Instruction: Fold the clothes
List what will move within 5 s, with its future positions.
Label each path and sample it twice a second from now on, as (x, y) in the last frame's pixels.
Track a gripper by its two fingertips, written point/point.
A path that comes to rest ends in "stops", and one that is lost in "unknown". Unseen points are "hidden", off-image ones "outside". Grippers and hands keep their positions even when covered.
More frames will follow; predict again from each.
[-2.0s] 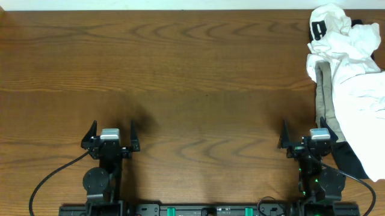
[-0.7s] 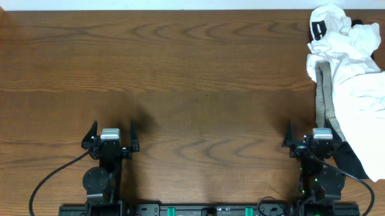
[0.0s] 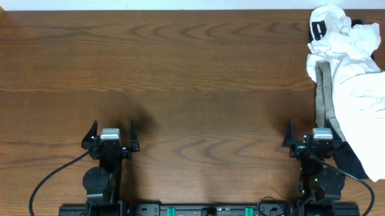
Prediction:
white Puma t-shirt: (354, 83) (354, 83) (354, 83) (354, 83) (354, 83) (354, 83) (354, 83) (354, 83) (354, 83) (352, 77) (348, 67)
robot's left gripper: (97, 122)/(131, 123) (97, 122)/(131, 123) (97, 122)/(131, 123) (100, 123)/(132, 122) (114, 130)/(142, 128) (122, 125)/(151, 124) (126, 128)/(154, 127) (125, 120)/(153, 118) stops
robot's right gripper: (290, 120)/(325, 120) (290, 120)/(325, 120) (290, 120)/(325, 120) (288, 120)/(320, 121) (283, 118)/(315, 118) (274, 124)/(304, 125) (302, 113)/(334, 124) (380, 111)/outside (381, 120)/outside (376, 125)/outside (381, 132)/(381, 132)

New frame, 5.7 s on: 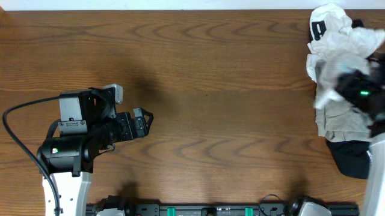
white Puma t-shirt: (343, 54) (310, 66) (278, 79) (265, 84) (265, 84) (265, 84) (265, 82) (262, 78) (251, 78) (245, 82) (245, 82)
robot's left gripper: (124, 120)/(152, 117) (124, 120)/(152, 117) (124, 120)/(152, 117) (124, 120)/(152, 117) (124, 120)/(152, 118) (124, 120)/(152, 118) (124, 120)/(152, 118) (119, 120)/(148, 117) (117, 121)/(147, 117) (117, 121)/(147, 118) (117, 104)/(146, 102)
robot's right gripper: (338, 77)/(338, 77) (222, 80)/(222, 80) (212, 89)/(231, 85) (242, 101)/(265, 98) (249, 117)/(270, 114) (249, 121)/(269, 119) (257, 124)/(257, 124) (217, 83)/(217, 83) (151, 80)/(151, 80) (133, 83)/(158, 67) (224, 80)/(256, 74)

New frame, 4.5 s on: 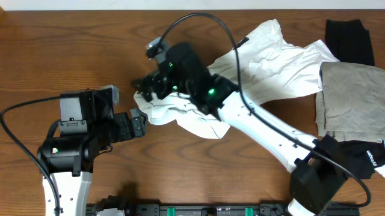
white Puma t-shirt: (245, 82) (245, 82) (245, 82) (245, 82) (234, 82) (207, 82) (200, 82) stops
robot's left gripper: (117, 121)/(147, 118) (117, 104)/(146, 102) (127, 106)/(152, 101) (131, 103)/(151, 98) (136, 104)/(137, 104) (82, 86)/(82, 85) (68, 87)/(88, 69) (126, 105)/(148, 94) (151, 115)/(176, 111) (155, 119)/(182, 115) (163, 124)/(189, 121)
robot's right gripper: (133, 83)/(158, 67) (224, 80)/(256, 74) (273, 89)/(310, 89) (277, 92)/(314, 93) (277, 95)/(314, 96) (277, 93)/(313, 94) (271, 89)/(307, 90) (260, 80)/(292, 81) (267, 89)/(295, 93) (267, 99)/(284, 102) (274, 100)/(276, 100)

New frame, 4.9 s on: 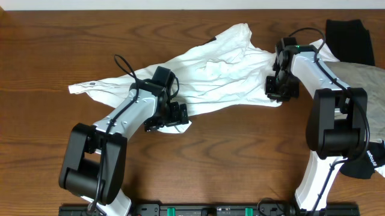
white Puma t-shirt: (200, 82) (200, 82) (200, 82) (200, 82) (201, 84) (202, 86) (206, 90) (209, 88) (206, 87) (204, 83) (211, 55)
robot's left gripper: (161, 126)/(187, 122) (161, 128)/(187, 123) (161, 129)/(185, 122) (161, 129)/(183, 123) (168, 130)/(169, 130) (129, 122)/(129, 122) (103, 106)/(104, 106) (88, 87)/(89, 87) (82, 78)/(82, 77) (106, 33)/(107, 33) outside
robot's right gripper: (273, 100)/(277, 101) (271, 99)/(279, 100) (267, 98)/(282, 100) (264, 96)/(284, 99) (273, 100)/(273, 100) (279, 98)/(279, 98) (301, 72)/(301, 72) (324, 70)/(324, 70) (346, 57)/(346, 57) (301, 36)/(301, 36) (331, 4)/(331, 4)

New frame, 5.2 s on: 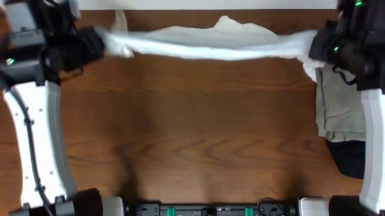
white Puma t-shirt: (214, 42) (217, 82) (212, 87) (212, 86) (212, 85) (212, 85) (212, 85) (215, 85) (222, 87) stops
robot's left gripper: (101, 40)/(102, 40) (116, 107)/(117, 107) (121, 126)/(122, 126) (109, 105)/(111, 104) (90, 114)/(114, 105) (95, 123)/(120, 112) (98, 128)/(123, 117) (98, 130)/(124, 118) (97, 132)/(125, 120) (111, 132)/(136, 119) (119, 127)/(140, 115)
robot's right gripper: (320, 42)/(320, 42) (304, 100)/(304, 100) (294, 118)/(294, 118) (283, 90)/(293, 90) (275, 100)/(288, 102) (285, 107)/(285, 107) (280, 111)/(281, 112) (281, 114)/(284, 114) (293, 118)/(297, 119) stops

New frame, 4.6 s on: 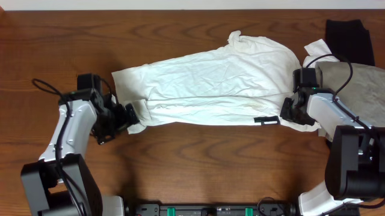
white Puma t-shirt: (224, 88) (224, 88) (224, 88) (224, 88) (224, 88) (221, 86) (230, 81) (233, 79) stops
robot's left gripper: (114, 134)/(138, 121) (116, 115)/(139, 104) (111, 79)/(132, 71) (110, 81)/(130, 73) (113, 75)/(126, 70) (117, 64)/(117, 64) (104, 29)/(105, 29) (109, 69)/(130, 59) (125, 90)/(149, 82) (139, 73)/(166, 81) (143, 74)/(159, 82)

